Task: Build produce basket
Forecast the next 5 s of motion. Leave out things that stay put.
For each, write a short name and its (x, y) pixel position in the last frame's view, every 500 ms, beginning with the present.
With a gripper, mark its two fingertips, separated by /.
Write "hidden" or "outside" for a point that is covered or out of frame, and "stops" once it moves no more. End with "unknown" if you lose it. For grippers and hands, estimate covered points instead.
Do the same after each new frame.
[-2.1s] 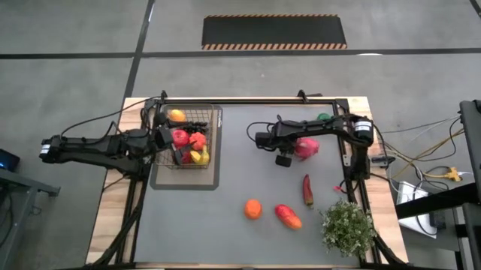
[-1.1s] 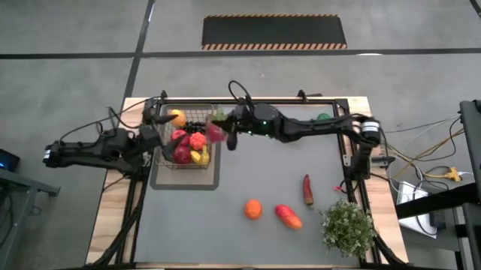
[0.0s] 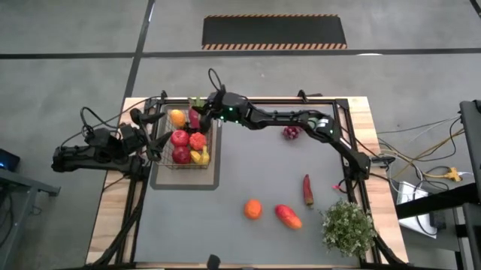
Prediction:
bunch of red grapes: (295, 130) (295, 130) (295, 130) (295, 130) (295, 130) (295, 130) (297, 130) (298, 130) (270, 124) (242, 134) (216, 145)
robot's right gripper: (195, 104)/(196, 103) (195, 108)/(199, 102) (198, 106)/(204, 98) (237, 101)/(245, 93) (283, 127)/(285, 117) (289, 133)/(291, 123) (290, 133)/(292, 126) (290, 128)/(290, 128) (266, 120)/(266, 120) (243, 128)/(243, 128) (219, 138)/(219, 138)

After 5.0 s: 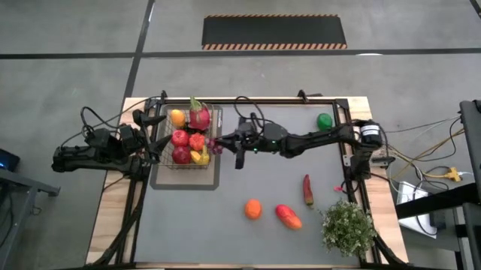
bunch of red grapes: (214, 146) (195, 146) stops
red chili pepper: (307, 191) (307, 191) (307, 191) (307, 191) (307, 191) (307, 191) (307, 191) (307, 191) (307, 191) (300, 185) (267, 162)
robot's right gripper: (217, 139)/(217, 139) (194, 139)/(194, 139) (193, 136)/(195, 131) (205, 142)/(207, 133) (231, 164)/(232, 155) (253, 182)/(259, 174) (292, 189)/(302, 183) (308, 200)/(318, 194) (303, 199)/(312, 194) (300, 193)/(302, 191) (252, 163)/(253, 160)

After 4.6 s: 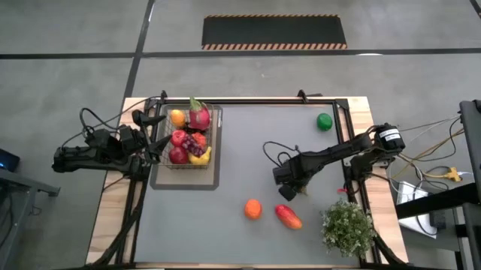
red chili pepper: (298, 183) (259, 157) (253, 146) (252, 149) (251, 151) (251, 151) (251, 151) (251, 151) (236, 149) (211, 145) (185, 137)
robot's left gripper: (167, 117)/(173, 134) (173, 118)/(180, 136) (187, 118)/(193, 136) (214, 131)/(219, 149) (226, 139)/(230, 157) (240, 143)/(243, 161) (249, 142)/(252, 160) (250, 146)/(251, 154) (250, 148)/(250, 152) (228, 150)/(229, 154) (184, 134)/(186, 137)
robot's right gripper: (295, 188)/(297, 186) (247, 159)/(248, 155) (249, 143)/(250, 139) (247, 152)/(247, 148) (246, 153)/(246, 149) (246, 153)/(246, 149) (246, 153)/(246, 149) (246, 154)/(246, 149) (246, 157)/(246, 147) (257, 154)/(258, 140) (262, 153)/(263, 141)

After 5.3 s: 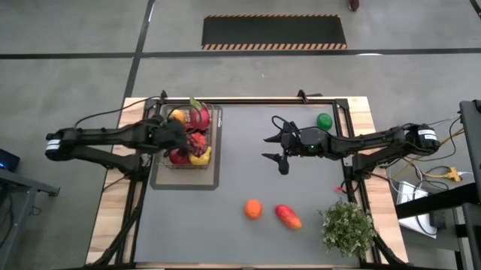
robot's left gripper: (181, 129)/(183, 131) (180, 122)/(183, 125) (179, 121)/(183, 124) (177, 119)/(185, 125) (188, 120)/(197, 129) (215, 152)/(219, 165) (226, 162)/(228, 176) (228, 162)/(231, 176) (239, 180)/(238, 199) (254, 203)/(249, 222) (257, 201)/(253, 220)
robot's right gripper: (262, 153)/(263, 141) (262, 153)/(263, 141) (262, 153)/(263, 142) (263, 156)/(264, 145) (264, 172)/(264, 161) (267, 186)/(266, 174) (264, 189)/(263, 177) (263, 194)/(263, 179) (262, 197)/(260, 184) stops

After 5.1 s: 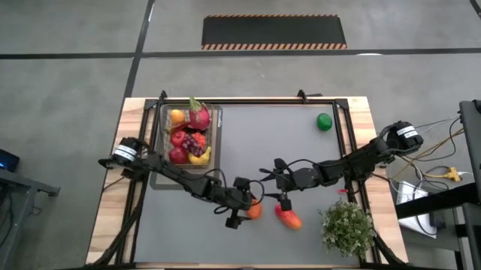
orange tangerine: (253, 209) (251, 209) (233, 190) (203, 164) (179, 145) hidden hidden (172, 142) stops
robot's left gripper: (258, 202)/(253, 220) (258, 205)/(255, 219) (242, 192)/(239, 206) (185, 138)/(192, 149) (172, 140)/(183, 148) (172, 139)/(184, 148) (174, 139)/(186, 149) (203, 144)/(211, 158) (216, 148)/(222, 165) stops
robot's right gripper: (261, 195)/(259, 183) (261, 195)/(260, 183) (262, 190)/(261, 178) (262, 190)/(261, 178) (262, 190)/(261, 178) (261, 190)/(261, 178) (261, 189)/(261, 178) (261, 199)/(261, 188) (268, 207)/(270, 196) (273, 215)/(278, 206) (283, 227)/(290, 216)

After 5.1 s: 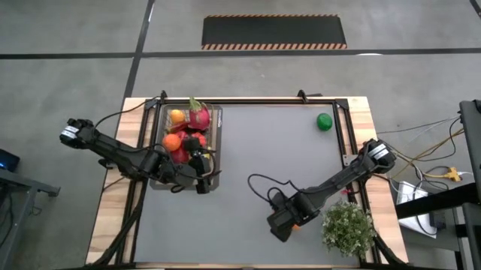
red-orange mango: (288, 217) (287, 217) (287, 218) hidden (250, 196) (244, 184) (244, 178) (243, 177) (243, 178) (241, 177) (239, 174)
robot's left gripper: (217, 151)/(221, 169) (216, 151)/(220, 169) (218, 151)/(222, 168) (218, 150)/(222, 168) (215, 150)/(218, 168) (212, 150)/(216, 168) (221, 159)/(223, 178) (235, 170)/(235, 189) (241, 172)/(243, 189) (242, 175)/(242, 184) (241, 173)/(241, 182)
robot's right gripper: (283, 227)/(292, 215) (285, 227)/(294, 213) (280, 222)/(285, 214) (272, 209)/(275, 200) (248, 201)/(247, 191) (242, 188)/(242, 178) (242, 183)/(242, 173) (241, 181)/(241, 171) (241, 181)/(241, 171) (241, 182)/(241, 172) (240, 183)/(241, 165)

